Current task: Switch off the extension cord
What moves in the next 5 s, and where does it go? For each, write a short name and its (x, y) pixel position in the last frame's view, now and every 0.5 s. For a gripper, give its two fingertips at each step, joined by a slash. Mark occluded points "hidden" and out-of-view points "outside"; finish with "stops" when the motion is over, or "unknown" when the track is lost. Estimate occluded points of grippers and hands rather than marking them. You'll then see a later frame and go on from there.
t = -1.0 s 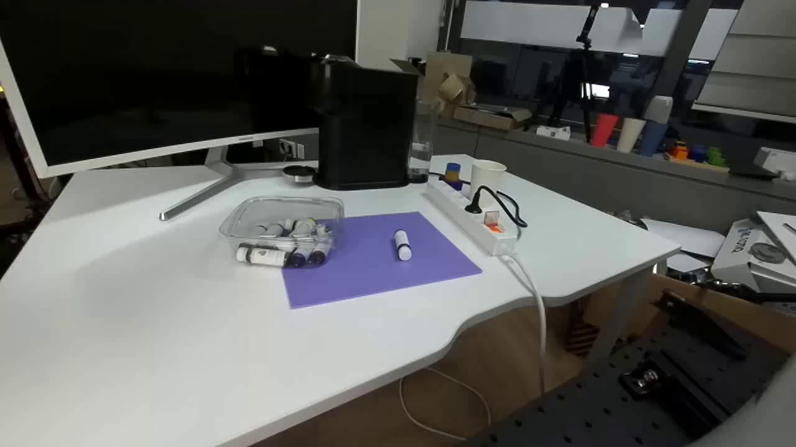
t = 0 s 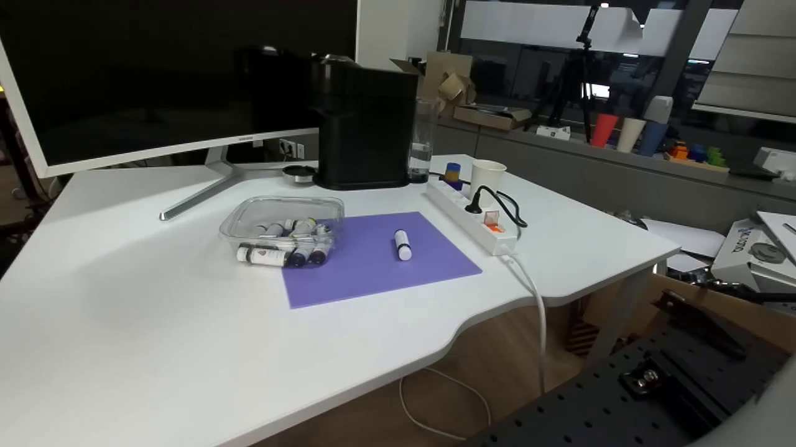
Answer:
gripper: outside (502, 52)/(456, 58) (520, 118)/(478, 123) (527, 157)/(490, 164) (523, 166)/(489, 173) (513, 199)/(498, 203) (500, 212)/(500, 212) (496, 219)/(496, 219) (496, 223)/(496, 223) stops

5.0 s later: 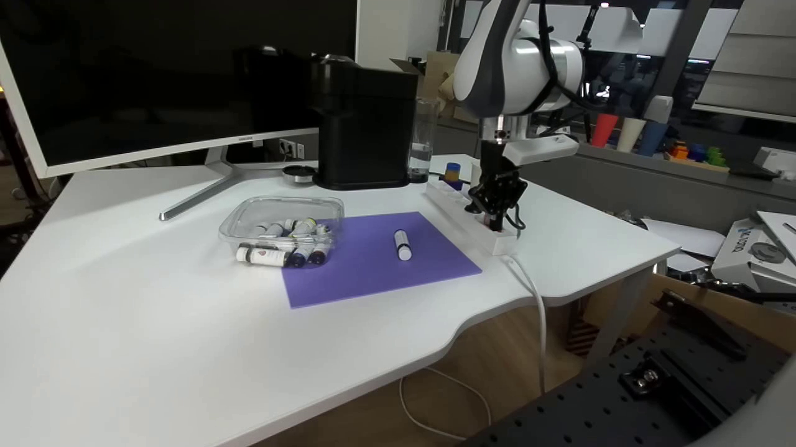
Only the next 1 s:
gripper: (495, 228)/(495, 228) (485, 212)/(485, 212) (496, 175)/(480, 178)

